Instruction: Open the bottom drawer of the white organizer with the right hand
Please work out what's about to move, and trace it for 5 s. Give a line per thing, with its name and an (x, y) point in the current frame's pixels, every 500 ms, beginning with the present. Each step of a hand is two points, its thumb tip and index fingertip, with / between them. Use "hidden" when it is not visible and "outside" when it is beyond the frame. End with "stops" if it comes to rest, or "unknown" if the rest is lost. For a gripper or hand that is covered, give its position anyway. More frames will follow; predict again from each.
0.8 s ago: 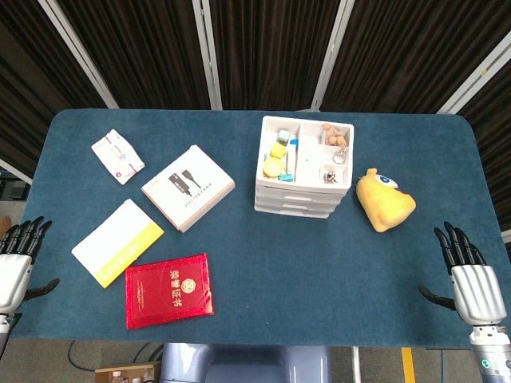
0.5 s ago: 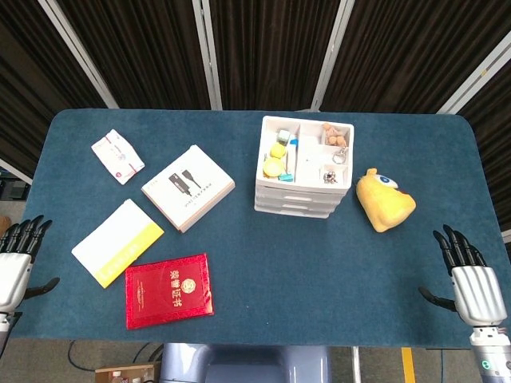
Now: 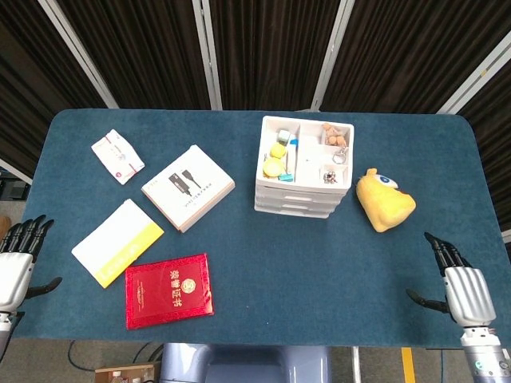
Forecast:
white drawer organizer: (303, 167) (303, 167) (303, 167) (303, 167) (303, 167) (303, 167) (303, 167) (301, 168) (297, 171) (294, 173) (294, 174)
clear plastic drawer: (293, 200) (293, 200) (293, 200) (293, 200) (293, 200) (293, 200) (293, 200) (291, 202) (286, 208) (284, 215) (283, 217)
right robot hand: (407, 290)/(425, 233) (355, 294)/(350, 241) (298, 289)/(295, 245) (282, 266)/(285, 230) (275, 249)/(282, 218) (277, 239)/(284, 212) (278, 234)/(283, 211) (277, 235)/(279, 212) (272, 242)/(271, 220) (268, 255)/(270, 229) (270, 267)/(270, 232)

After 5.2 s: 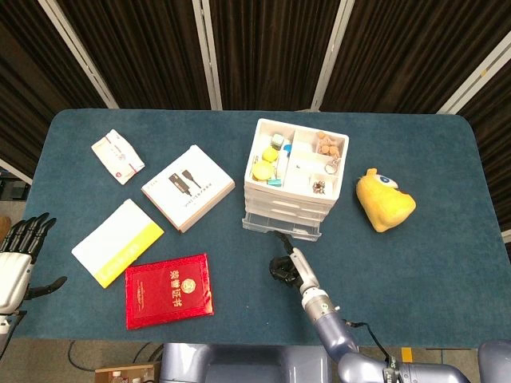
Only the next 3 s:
clear plastic drawer: (283, 217) (283, 217) (282, 222) (279, 234) stops
white marker with blue cap: hidden hidden hidden (286, 225) (280, 246) (279, 251) (279, 251)
left robot hand: (66, 278)/(56, 219) (66, 278)/(56, 219) (67, 279)/(57, 220) (69, 279)/(58, 220) (68, 281)/(58, 222) (66, 285)/(57, 226) (65, 288)/(60, 230)
right robot hand: (271, 271)/(268, 231) (285, 265)/(286, 229) (289, 263)/(284, 236) (286, 273)/(282, 249) (293, 274)/(302, 235) (344, 281)/(352, 233) (394, 297)/(401, 243)

